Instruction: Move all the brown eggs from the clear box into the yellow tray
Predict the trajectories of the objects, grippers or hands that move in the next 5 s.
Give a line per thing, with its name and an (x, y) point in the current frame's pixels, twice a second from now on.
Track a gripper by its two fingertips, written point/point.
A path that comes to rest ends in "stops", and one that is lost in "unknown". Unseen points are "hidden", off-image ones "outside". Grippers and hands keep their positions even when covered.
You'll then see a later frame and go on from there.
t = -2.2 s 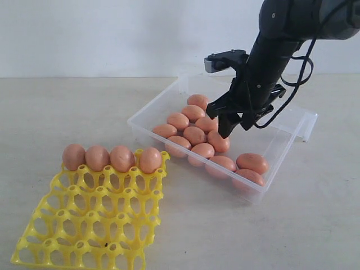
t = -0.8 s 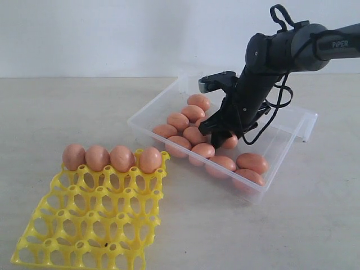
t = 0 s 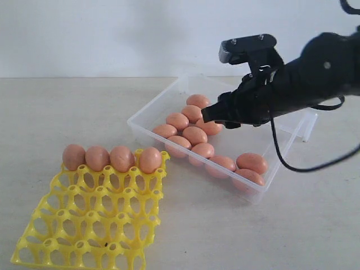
brown egg: hidden (170, 61) (81, 74) (54, 96) (50, 126) (47, 157) (47, 162) (48, 162) (47, 167) (49, 169) (51, 168)
robot's right gripper: (216, 118)/(240, 112) (162, 51)/(191, 57) (52, 84)/(80, 85) (33, 139)/(60, 133) (34, 161)/(59, 147) (36, 173)/(60, 158) (33, 174)/(58, 159) (36, 173)/(61, 158) (26, 185)/(49, 167) (42, 181)/(62, 160) (42, 182)/(61, 161)

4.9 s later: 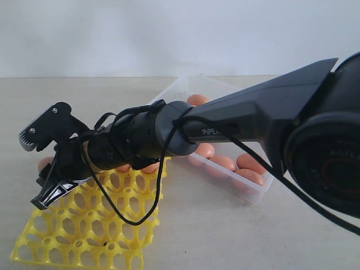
brown egg: (51, 168) hidden (61, 175) stops
brown egg: hidden hidden (209, 126) (209, 126) (209, 126) (209, 126) (209, 126) (207, 116) (188, 105) (138, 96) (88, 87)
robot's right gripper: (42, 182)/(61, 161) (36, 189)/(61, 160) (35, 140)/(57, 115) (87, 80)/(87, 80) (210, 117)/(210, 117) (204, 123)/(216, 108) (205, 135)/(215, 121) (202, 139)/(218, 130) (201, 110)/(222, 104) (174, 78)/(202, 74) (60, 83)/(89, 83)

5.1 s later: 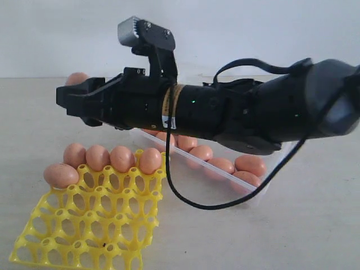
brown egg: (78, 85) (78, 118) (78, 150) (80, 167) (81, 170) (85, 182) stops
robot's right gripper: (60, 95)/(88, 94) (77, 143)/(101, 139) (49, 168)/(76, 159) (67, 175)/(92, 165) (68, 175)/(93, 164) (47, 169)/(80, 156) (36, 119)/(49, 114) (114, 105)/(114, 105) (200, 57)/(200, 56) (212, 125)/(212, 125) (214, 139)/(233, 128)

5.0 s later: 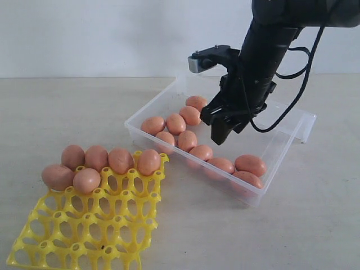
brown egg: (219, 168) (219, 168) (223, 167) (221, 163) (211, 106) (146, 113) (96, 123) (105, 151) (110, 165) (114, 162) hidden
robot's right gripper: (214, 139)/(233, 128) (223, 162)/(234, 146) (214, 178)/(221, 162) (209, 172)/(221, 159) (193, 102)/(216, 97) (92, 59)/(122, 63) (75, 127)/(101, 121) (90, 161)/(112, 149) (94, 174)/(116, 161) (100, 166)/(122, 156) (102, 170)/(124, 162)

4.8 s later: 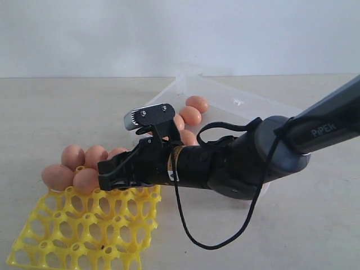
brown egg: hidden (116, 167) (112, 166) (108, 165) hidden (115, 179) stops
robot's right gripper: (102, 167)/(125, 159) (101, 171)/(123, 163) (99, 174)/(122, 165) (93, 172)/(115, 161) (93, 174)/(113, 158) (87, 169)/(114, 149) (207, 87)/(208, 87) (248, 116)/(248, 116) (231, 138)/(249, 128) (229, 156)/(248, 144) (239, 172)/(260, 161)

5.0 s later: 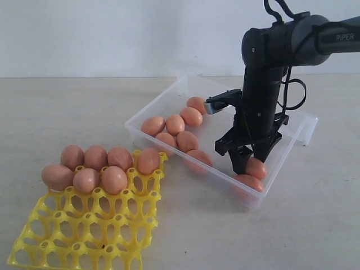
brown egg: (254, 168) (243, 137) hidden hidden hidden hidden hidden (142, 183) stops
robot's right gripper: (239, 172)/(260, 161) (240, 172)/(259, 163) (121, 109)/(148, 98) (101, 120)/(130, 115) (124, 168)/(148, 157) (120, 170)/(144, 159) (120, 173)/(143, 162) (115, 172)/(144, 160) (111, 91)/(120, 88) (249, 86)/(249, 86) (212, 125)/(229, 115)

